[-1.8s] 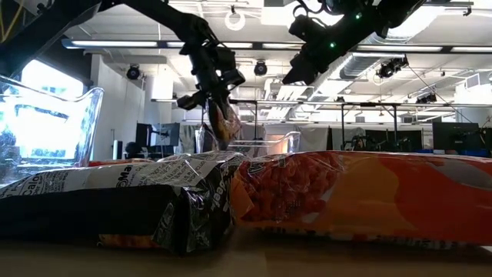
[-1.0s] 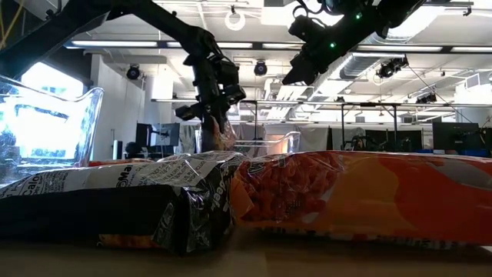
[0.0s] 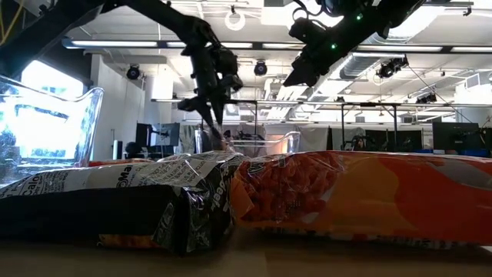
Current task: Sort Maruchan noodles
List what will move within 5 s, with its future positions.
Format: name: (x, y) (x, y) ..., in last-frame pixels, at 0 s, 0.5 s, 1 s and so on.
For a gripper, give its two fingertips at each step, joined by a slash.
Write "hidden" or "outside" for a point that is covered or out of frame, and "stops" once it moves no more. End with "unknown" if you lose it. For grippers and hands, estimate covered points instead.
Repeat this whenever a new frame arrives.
robot's left gripper: (212, 128)/(218, 125) (231, 90)/(234, 88) (237, 51)/(237, 50) (223, 63)/(223, 62) (224, 66)/(224, 65) stops
robot's right gripper: (284, 84)/(284, 84) (280, 96)/(280, 96) (305, 106)/(305, 106) (352, 138)/(356, 133) (354, 162)/(359, 149) (355, 171)/(358, 163) (360, 159)/(360, 159) (357, 148)/(358, 147) (348, 170)/(356, 157) (353, 177)/(358, 169) (357, 174)/(357, 174)

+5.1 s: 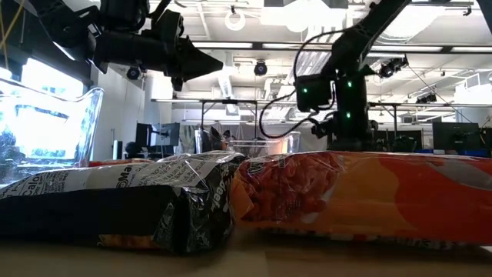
red and yellow beef ramen packet: hidden hidden (281, 137) (256, 115) (231, 94) (216, 81) (216, 81) (218, 77) (221, 72) (231, 67) (245, 68)
robot's left gripper: (224, 67)/(224, 66) (223, 69)/(223, 68) (222, 67)/(222, 67) (192, 58)/(193, 57) (180, 73)/(191, 74) (191, 73)/(201, 68) (196, 71)/(207, 64) (202, 70)/(209, 66) (207, 69)/(207, 69) (217, 67)/(217, 67) (225, 62)/(225, 62)
robot's right gripper: (357, 175)/(357, 175) (362, 173)/(362, 173) (272, 139)/(272, 139) (213, 85)/(213, 85) (205, 57)/(205, 57) (205, 54)/(205, 54) (204, 49)/(204, 49) (203, 46)/(203, 46) (216, 34)/(218, 44) (260, 40)/(255, 45) (253, 48)/(247, 57)

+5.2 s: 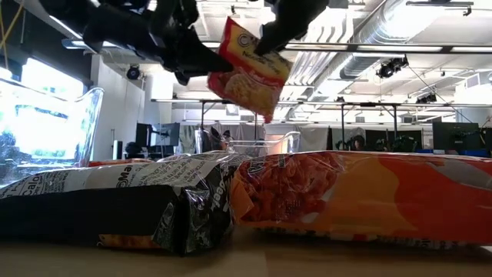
red and yellow beef ramen packet: (250, 70) (266, 60) (339, 39) (412, 18) hidden hidden hidden hidden hidden hidden hidden
robot's left gripper: (232, 68)/(232, 68) (246, 60)/(246, 60) (240, 53)/(240, 50) (223, 61)/(222, 59) (223, 57)/(223, 57) (223, 58)/(223, 57) (223, 57)/(223, 56) (223, 57)/(223, 56) (223, 58)/(223, 57) (222, 64)/(222, 63) (222, 63)/(222, 63)
robot's right gripper: (258, 54)/(251, 63) (274, 66)/(267, 78) (278, 60)/(274, 66) (361, 24)/(352, 31) outside outside outside outside outside outside outside

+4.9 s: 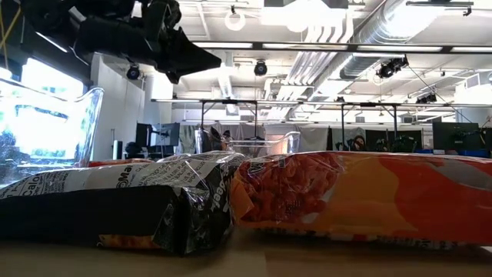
robot's left gripper: (222, 63)/(222, 63) (222, 63)/(222, 62) (222, 63)/(222, 62) (222, 63)/(222, 62) (216, 68)/(216, 67) (155, 96)/(157, 94) (77, 141)/(84, 142) (75, 153)/(85, 158) (84, 165)/(94, 171) (74, 157)/(83, 164) (66, 171)/(75, 178)
robot's right gripper: outside outside outside outside outside (322, 50)/(322, 50) (307, 70)/(307, 70) stops

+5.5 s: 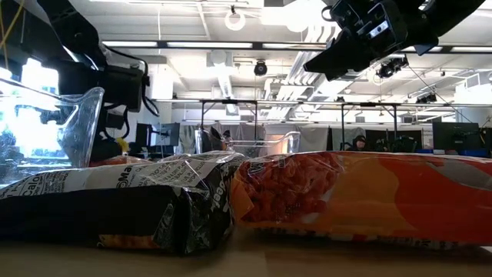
orange Saucy Noods packet: (121, 165) (137, 146) (142, 128) (158, 81) (187, 40) (185, 35) (182, 34) (185, 42) (191, 64) (188, 75) (187, 75)
robot's left gripper: (84, 168)/(84, 168) (120, 125)/(120, 125) (135, 106)/(135, 106) (160, 58)/(160, 58) (184, 23)/(184, 23) (185, 23)/(185, 23) (185, 20)/(185, 20) (172, 7)/(173, 5) (156, 12)/(157, 2) (178, 37)/(177, 23) (189, 51)/(188, 36)
robot's right gripper: (305, 67)/(305, 67) (305, 68)/(305, 68) (305, 68)/(302, 72) (271, 55)/(267, 73) (236, 46)/(230, 68) (217, 22)/(210, 44) (203, 29)/(200, 45) (207, 29)/(204, 39) (211, 78)/(210, 82) (204, 68)/(203, 71) (204, 70)/(203, 73)

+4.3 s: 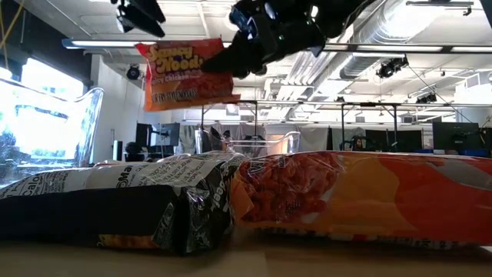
orange Saucy Noods packet: (188, 74) (188, 76) (186, 73) (184, 71) (153, 44) (131, 23) hidden hidden hidden hidden hidden
robot's left gripper: (165, 36)/(165, 23) (188, 44)/(186, 29) (189, 59)/(188, 45) (188, 69)/(184, 59) (163, 57)/(162, 54) outside outside outside outside outside outside
robot's right gripper: (205, 69)/(204, 72) (204, 71)/(203, 73) (202, 67)/(201, 70) (202, 66)/(201, 69) (208, 51)/(208, 56) (235, 70)/(235, 71) (238, 80)/(238, 80) (234, 72)/(234, 72) stops

